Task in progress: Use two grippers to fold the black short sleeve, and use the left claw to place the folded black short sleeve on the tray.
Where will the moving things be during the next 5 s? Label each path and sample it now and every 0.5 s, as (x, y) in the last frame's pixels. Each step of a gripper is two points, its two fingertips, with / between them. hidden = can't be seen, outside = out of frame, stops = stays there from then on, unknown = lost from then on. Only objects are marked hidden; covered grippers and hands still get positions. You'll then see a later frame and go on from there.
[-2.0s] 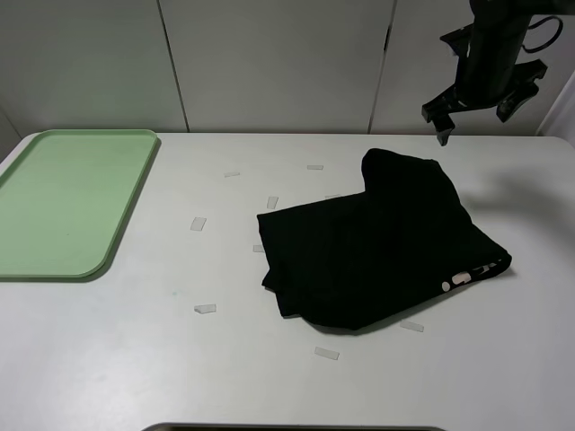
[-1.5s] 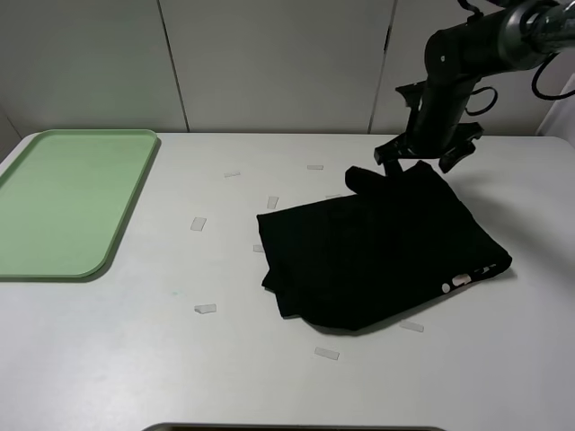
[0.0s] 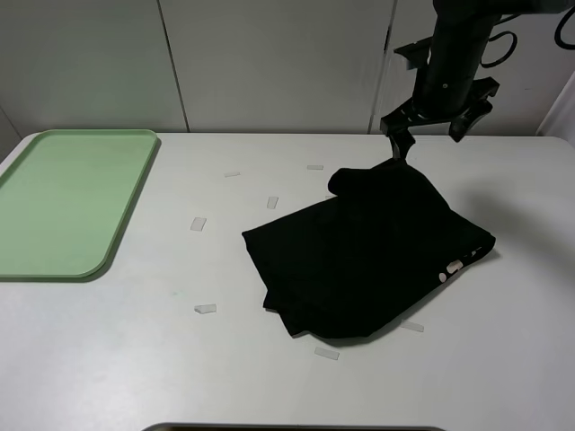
right gripper: (401, 161)/(456, 141) (378, 181)/(427, 172) (340, 194)/(389, 178) (359, 170)/(415, 154) (427, 137)/(498, 110) outside outside outside outside outside outside

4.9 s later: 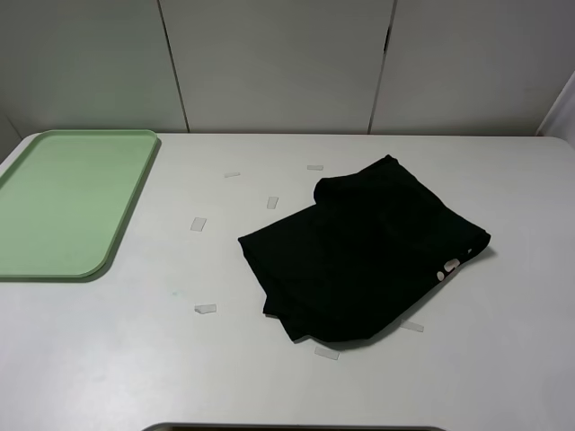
black short-sleeve shirt: (361, 254) (361, 254) (361, 254) (361, 254) (361, 254) (361, 254) (361, 254) (361, 254) (360, 253) (357, 249) (345, 243)
left gripper: outside outside outside (68, 171)/(4, 198) (154, 168)/(106, 205) (216, 185)/(178, 227) (237, 210)/(201, 248) (261, 220)/(229, 256) (273, 226)/(249, 256) (260, 225)/(248, 239) (239, 218)/(236, 222)

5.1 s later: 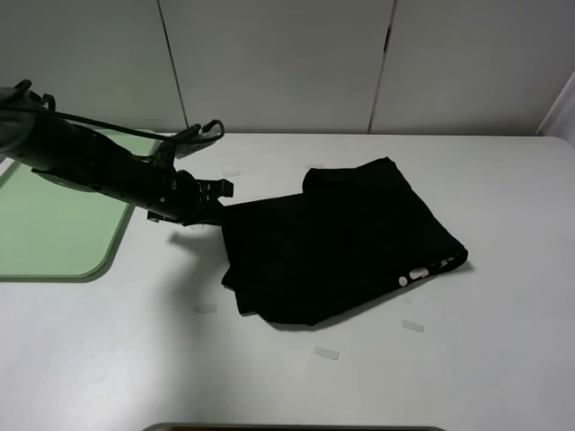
black short-sleeve shirt: (338, 242) (330, 240) stops
left gripper: (231, 214)/(227, 218) (235, 199)/(207, 206) (253, 182)/(207, 194) (256, 204)/(203, 221) (240, 243)/(186, 265) (252, 245)/(200, 266) (263, 239)/(212, 256) (263, 241)/(211, 257) (259, 240)/(208, 256) (266, 245)/(232, 257) (249, 253)/(243, 257)

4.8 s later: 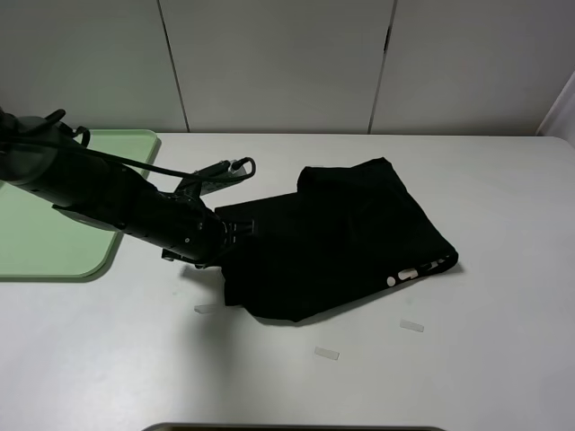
black short-sleeve shirt: (331, 242) (318, 247) (302, 255) (277, 265) (284, 256) (292, 247) (302, 242) (314, 239) (319, 226) (327, 228) (344, 227)
left gripper: (254, 252)/(249, 256) (237, 255)/(232, 259) (218, 262)/(212, 266) (196, 274)/(191, 279) (214, 241)/(209, 246) (233, 208)/(227, 213) (259, 191)/(253, 196) (289, 185)/(283, 189) (298, 160)/(292, 165) (322, 168)/(316, 173) (350, 174)/(344, 178)

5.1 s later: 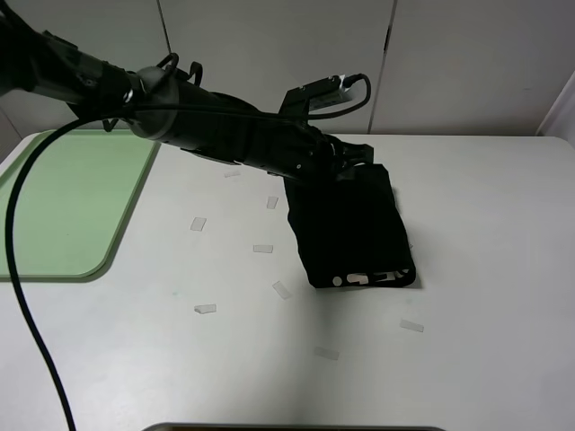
left gripper: (357, 175)/(351, 179) (381, 168)/(376, 173) (403, 172)/(396, 173) (416, 179)/(399, 159) (364, 166)/(346, 148) (312, 153)/(293, 137) (283, 168)/(266, 156) (306, 187)/(290, 174) (342, 189)/(328, 177) (377, 191)/(366, 180) (399, 186)/(388, 176)

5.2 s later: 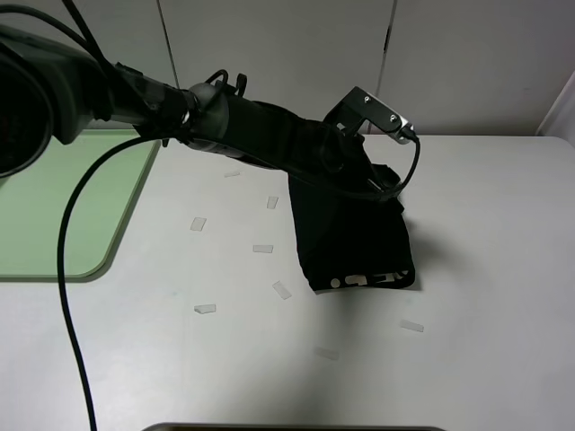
black short-sleeve shirt: (349, 224) (349, 224) (349, 220) (356, 222) (361, 223) stops
left gripper: (399, 181)/(387, 171) (388, 149)/(376, 140) (365, 181)/(357, 171) (395, 201)/(381, 185) (413, 209)/(394, 189) (387, 198)/(358, 194) (352, 185)/(311, 201) (330, 190)/(285, 221) (339, 206)/(297, 237) (346, 207)/(317, 229) (336, 215)/(330, 221)

